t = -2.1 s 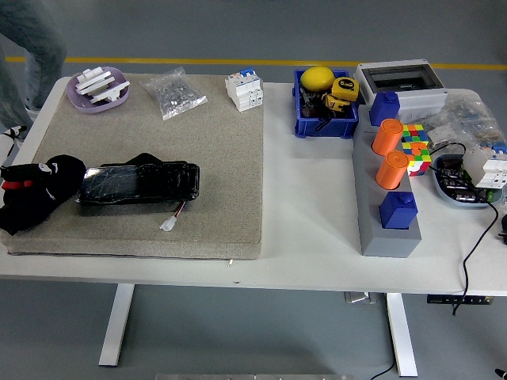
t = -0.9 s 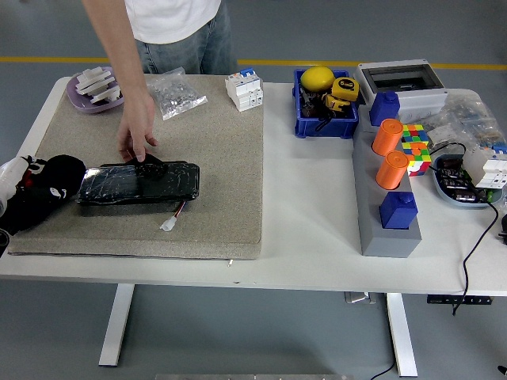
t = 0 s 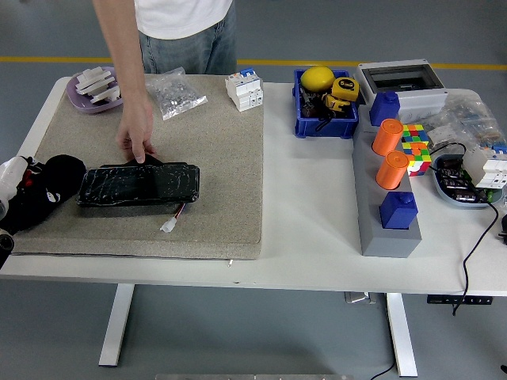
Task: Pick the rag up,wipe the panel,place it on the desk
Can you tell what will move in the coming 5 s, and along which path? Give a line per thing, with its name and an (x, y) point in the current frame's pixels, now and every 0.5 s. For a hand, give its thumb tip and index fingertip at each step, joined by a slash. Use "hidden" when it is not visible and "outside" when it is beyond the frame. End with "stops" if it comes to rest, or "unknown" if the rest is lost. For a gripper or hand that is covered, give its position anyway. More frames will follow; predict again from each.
black rag with red patch: (40, 193) (40, 192) (25, 174) (66, 179) (91, 181) (129, 184) (165, 190) (185, 193) (161, 186) (120, 179) (83, 179)
left robot hand: (28, 180)/(44, 168) (27, 179)/(40, 167) (6, 162)/(19, 148) (50, 165)/(63, 150) (76, 168)/(90, 153) (115, 170)/(129, 156) (154, 174)/(169, 160) (177, 178)/(193, 163) (151, 171)/(165, 157) (103, 165)/(116, 151) (65, 165)/(76, 151)

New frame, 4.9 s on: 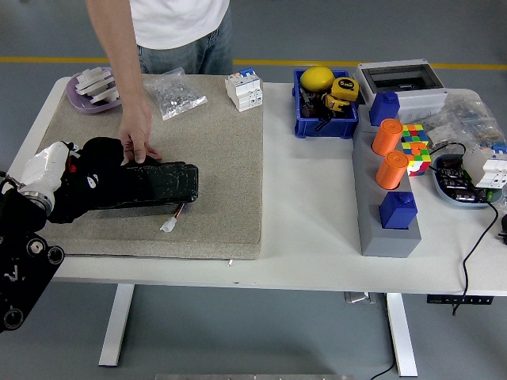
black rag with red patch: (87, 179) (75, 180) (101, 179) (143, 180) (170, 185) (180, 187) (155, 183) (118, 180) (86, 180) (95, 179) (127, 181)
left robot hand: (69, 165)/(80, 151) (57, 165)/(69, 152) (84, 165)/(97, 150) (128, 165)/(141, 151) (160, 170)/(173, 156) (170, 173)/(183, 158) (142, 168)/(154, 154) (100, 165)/(109, 152) (68, 166)/(78, 153) (78, 165)/(88, 151) (110, 167)/(120, 153)

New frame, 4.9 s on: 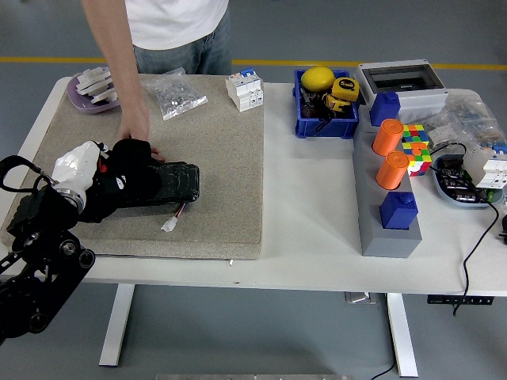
black rag with red patch: (118, 180) (162, 186) (185, 193) (163, 184) (122, 181) (89, 180) (63, 177) (42, 171) (46, 184) (49, 188) (48, 188)
left robot hand: (101, 165)/(110, 152) (148, 172)/(160, 158) (175, 179)/(189, 164) (150, 170)/(161, 155) (104, 167)/(115, 153) (69, 165)/(78, 152) (42, 163)/(50, 150) (23, 159)/(34, 146) (29, 172)/(40, 157) (27, 176)/(48, 154) (15, 176)/(38, 144)
human hand: (141, 161)/(165, 159) (142, 161)/(163, 158) (143, 161)/(162, 156) (141, 161)/(162, 158) (141, 161)/(165, 160) (141, 162)/(166, 159) (143, 156)/(165, 155) (135, 114)/(149, 122) (69, 19)/(76, 33) outside outside

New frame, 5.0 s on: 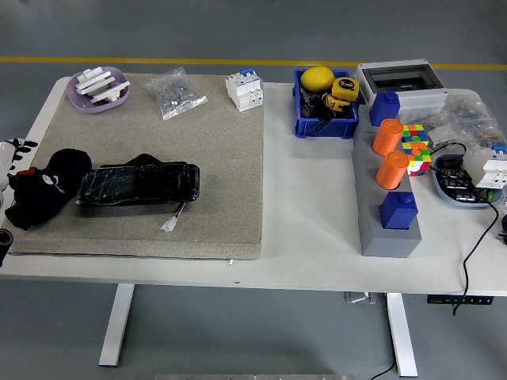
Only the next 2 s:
left robot hand: (15, 176)/(38, 144) (52, 124)/(45, 102) (55, 108)/(26, 86) (48, 119)/(16, 93) (52, 128)/(24, 102)

